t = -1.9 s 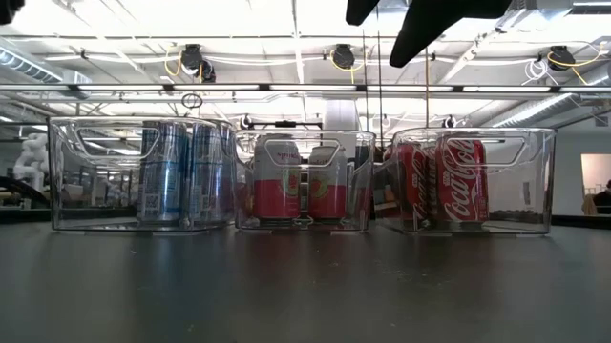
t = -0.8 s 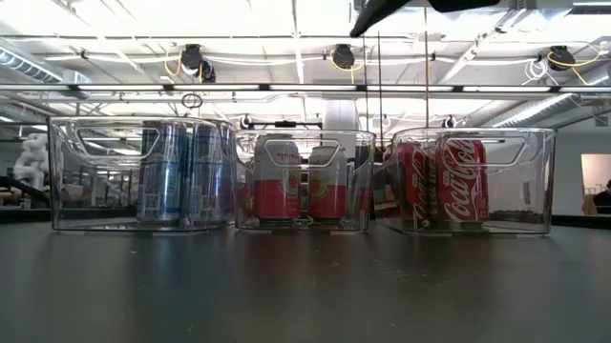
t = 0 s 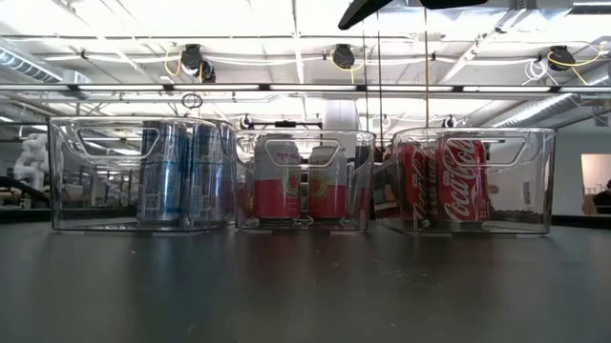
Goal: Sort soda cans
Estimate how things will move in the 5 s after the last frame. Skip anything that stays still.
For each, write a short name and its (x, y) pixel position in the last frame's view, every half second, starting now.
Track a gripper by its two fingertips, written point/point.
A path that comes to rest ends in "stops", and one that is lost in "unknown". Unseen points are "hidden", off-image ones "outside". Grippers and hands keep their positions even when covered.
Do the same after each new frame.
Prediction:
pink and white Spindrift can: hidden hidden hidden hidden (116, 0) (228, 23) (307, 90) (323, 133) (326, 168) (331, 183) (331, 183)
robot's left gripper: outside outside outside outside outside outside (309, 72)/(310, 53) (325, 127)/(324, 119) (331, 156)/(333, 152) (338, 152)/(343, 148) (332, 154)/(336, 151)
robot's right gripper: outside/(339, 26) outside/(338, 26) outside/(336, 26) outside/(342, 22) outside/(343, 20) outside/(357, 10) outside outside outside outside outside

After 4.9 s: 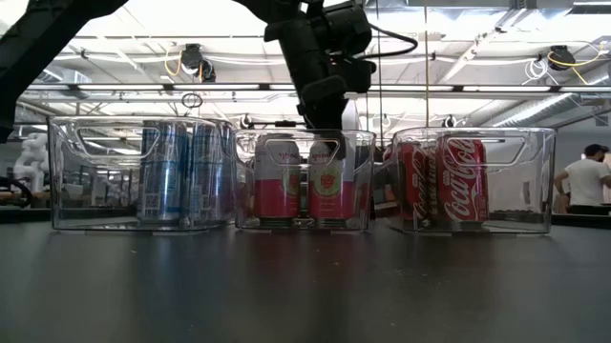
robot's left gripper: (335, 153)/(340, 150) (318, 139)/(324, 133) (281, 56)/(282, 20) outside outside (24, 45)/outside (9, 62)/outside (13, 62)/outside (18, 55)/outside (24, 48)/outside (30, 49)/outside
robot's right gripper: outside outside outside outside outside outside outside/(77, 33) outside/(79, 31) outside/(73, 69) outside/(76, 80) outside/(93, 96)

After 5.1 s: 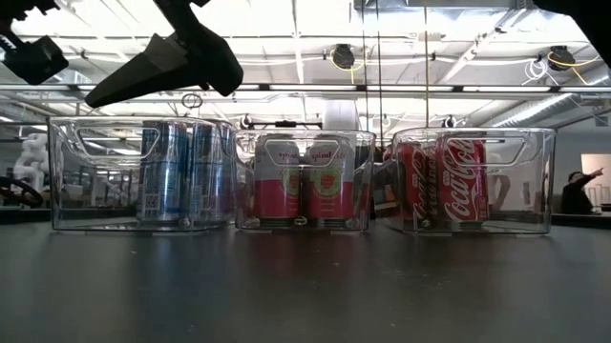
red Coca-Cola can: hidden hidden hidden hidden hidden hidden hidden (48, 71) (223, 57) (397, 42) (429, 76)
robot's left gripper: (37, 51)/outside (42, 53)/outside (42, 52)/outside (43, 52)/outside (43, 53)/outside (42, 53)/outside (42, 53)/outside (43, 53)/outside (43, 53)/outside (46, 55)/outside (52, 57)/outside
robot's right gripper: outside/(89, 96) outside/(79, 87) outside outside outside outside outside outside outside (355, 4)/(399, 23) (401, 47)/(436, 59)

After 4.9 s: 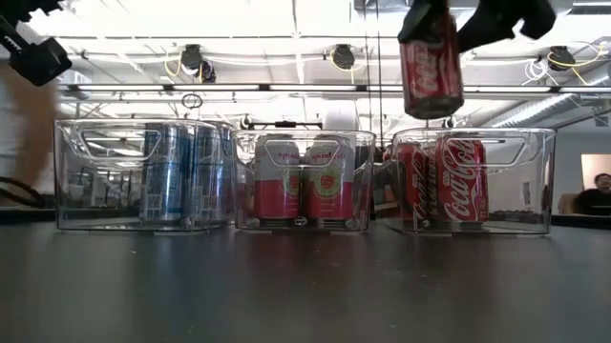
red Coca-Cola can: (431, 65) (421, 119) (413, 166) (414, 179) stops
robot's left gripper: (49, 56)/outside (54, 57)/outside (56, 58)/outside (57, 58)/outside (57, 58)/outside (57, 58)/outside (57, 58)/outside (61, 57)/outside (68, 55)/outside (116, 23)/outside (185, 48)/(156, 9)
robot's right gripper: (404, 37)/(439, 51) (393, 102)/(428, 110) (385, 149)/(420, 154) (385, 162)/(424, 167) (383, 161)/(424, 165) (367, 132)/(406, 122) (377, 72)/(403, 65) outside/(402, 34) outside/(394, 30) (403, 62)/(397, 74) (433, 55)/(421, 79)

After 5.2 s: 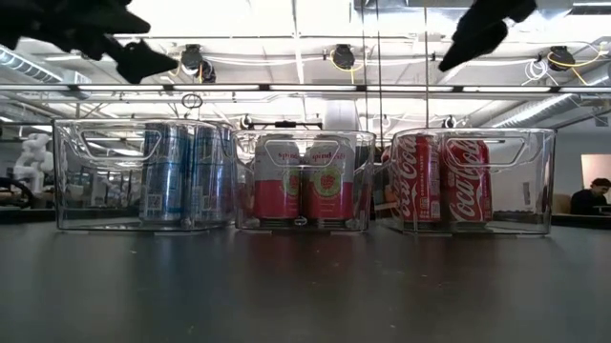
robot's left gripper: (177, 54)/(147, 15) (158, 82)/(131, 44) (161, 92)/(135, 57) (156, 82)/(118, 49) (155, 86)/(119, 45) (157, 86)/(129, 54) (137, 67)/(136, 67) stops
robot's right gripper: (450, 42)/(438, 70) (464, 55)/(457, 79) (471, 46)/(463, 72) (482, 44)/(470, 69) (488, 43)/(474, 67) (481, 32)/(470, 62) (482, 32)/(470, 61) (478, 46)/(459, 75) (487, 86)/(467, 117) (497, 75)/(467, 106) (496, 77)/(466, 108)

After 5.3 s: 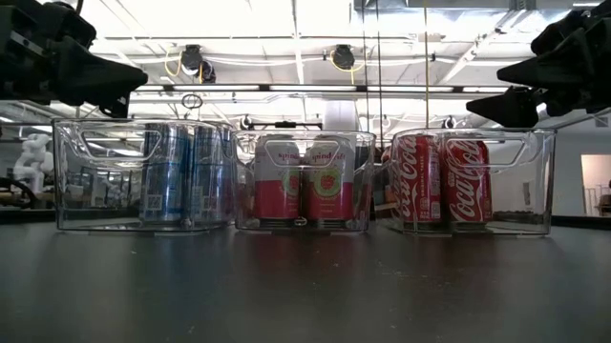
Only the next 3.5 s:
robot's right gripper: (496, 77)/(466, 108) (494, 76)/(467, 110) (483, 88)/(470, 102) (480, 93)/(479, 94) stops

